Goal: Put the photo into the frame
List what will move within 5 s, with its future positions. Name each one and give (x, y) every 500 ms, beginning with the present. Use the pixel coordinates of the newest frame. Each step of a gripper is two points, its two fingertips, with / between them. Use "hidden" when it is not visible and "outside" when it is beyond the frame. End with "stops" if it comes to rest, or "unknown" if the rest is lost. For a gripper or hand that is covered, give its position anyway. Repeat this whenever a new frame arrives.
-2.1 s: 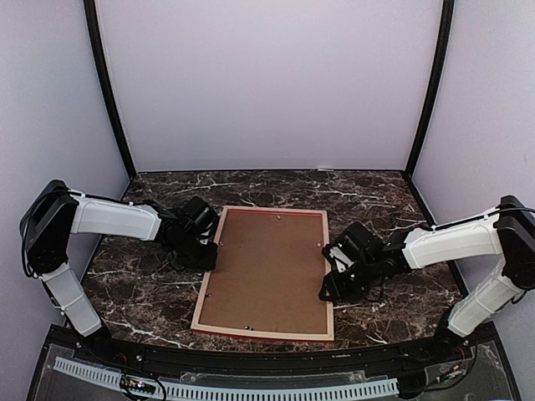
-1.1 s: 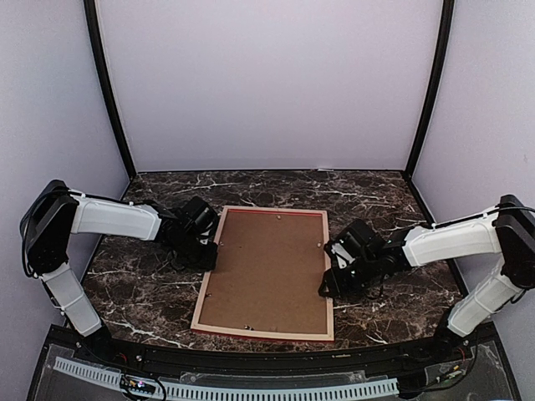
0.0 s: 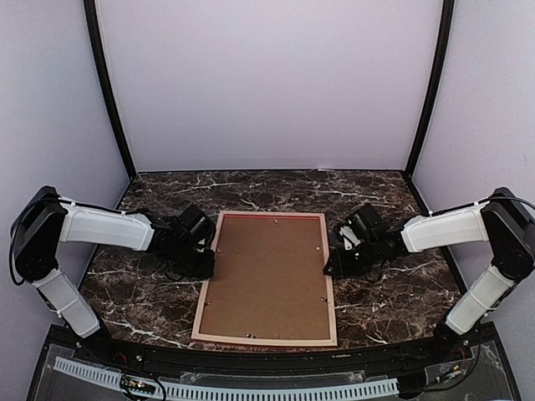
robot's left gripper: (206, 274)/(212, 274) (208, 275)/(213, 275) (207, 275)/(213, 275) (207, 275)/(213, 275) (207, 275)/(213, 275) (208, 275)/(216, 275) (207, 273)/(221, 274) (206, 254)/(228, 256) (205, 228)/(226, 229) (207, 227)/(226, 231) (212, 233)/(222, 236)
robot's right gripper: (325, 271)/(339, 271) (319, 253)/(335, 254) (315, 247)/(327, 248) (318, 246)/(326, 246) (320, 243)/(327, 244) (319, 244)/(333, 246) (319, 261)/(332, 261) (328, 256)/(334, 255) (316, 246)/(320, 244) (304, 239)/(314, 233) (319, 239)/(334, 234)

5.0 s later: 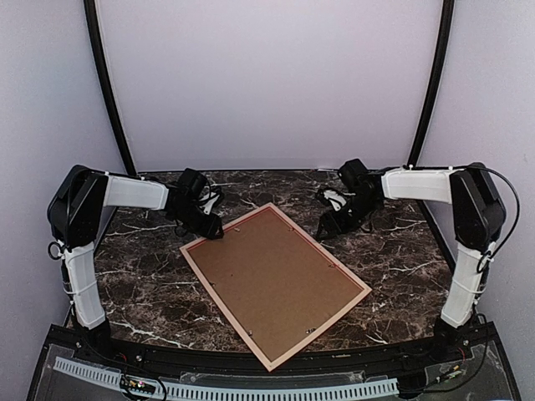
wooden picture frame: (273, 280) (281, 271) (276, 268) (279, 267) stops
robot's left gripper: (212, 233)/(223, 236) (214, 234)/(220, 235) (200, 245)/(205, 246) (197, 267)/(205, 266) (192, 271)/(211, 269) (191, 244)/(214, 246) (197, 250)/(219, 256) (204, 247)/(220, 251) (207, 247)/(216, 248) (208, 248)/(214, 249) (203, 253)/(214, 254)
robot's right gripper: (318, 239)/(333, 234) (335, 237)/(360, 232) (346, 238)/(374, 238) (343, 265)/(363, 267) (350, 259)/(359, 259) stops

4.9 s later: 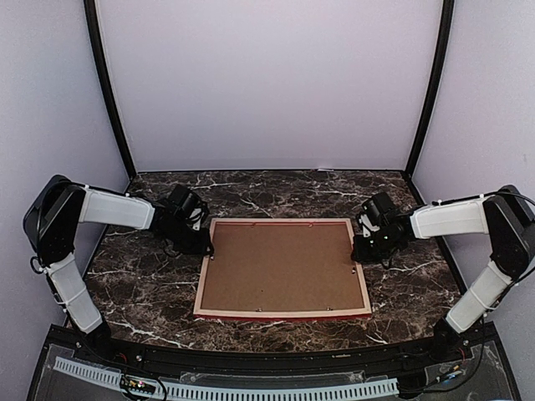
robot's left gripper: (205, 252)/(213, 252) (200, 256)/(215, 256) (195, 260)/(210, 261) (196, 261)/(211, 262) (194, 258)/(210, 260) (193, 251)/(209, 254) (196, 246)/(214, 250) (199, 244)/(218, 249) (193, 239)/(213, 244) (191, 241)/(211, 246) (202, 248)/(221, 252)

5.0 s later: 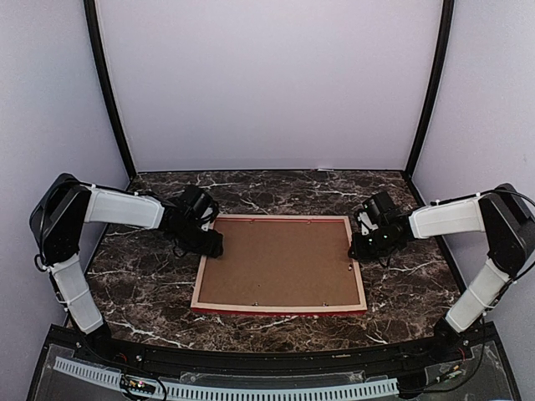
robot's left gripper: (203, 248)/(221, 252) (202, 245)/(221, 249) (201, 247)/(219, 251) (201, 248)/(218, 251) (199, 251)/(214, 254) (201, 253)/(211, 254) (202, 253)/(210, 254) (203, 253)/(210, 254) (198, 256)/(213, 258) (200, 257)/(208, 258) (201, 259)/(208, 259)

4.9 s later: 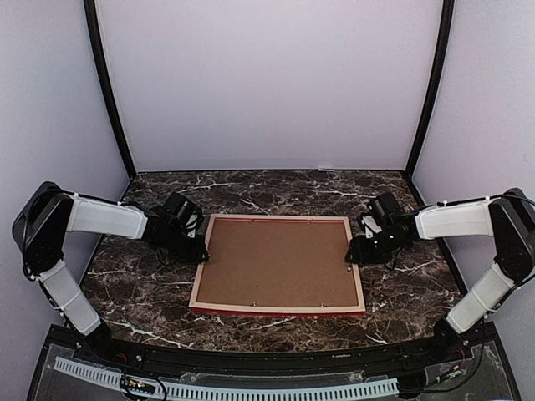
robot's right gripper: (346, 259)/(364, 260) (346, 268)/(363, 269) (346, 266)/(359, 267) (348, 265)/(356, 266) (345, 264)/(354, 265) (346, 267)/(358, 268) (351, 268)/(363, 269) (351, 270)/(363, 270) (351, 266)/(362, 267) (350, 259)/(363, 259) (347, 252)/(360, 252)

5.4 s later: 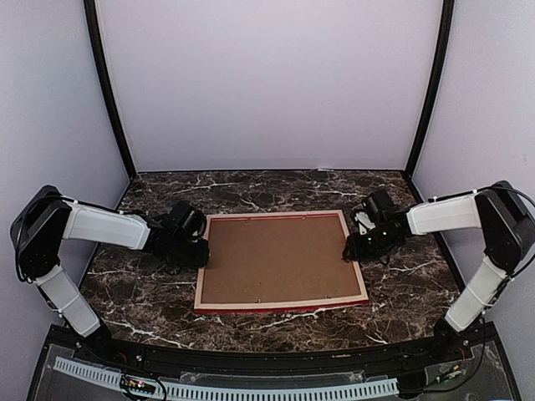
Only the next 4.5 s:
robot's right gripper: (343, 255)/(357, 255) (344, 262)/(358, 260) (345, 263)/(361, 261) (346, 264)/(365, 262) (346, 267)/(364, 265) (349, 268)/(363, 267) (352, 269)/(363, 268) (353, 268)/(361, 268) (347, 264)/(361, 264) (354, 271)/(370, 272)

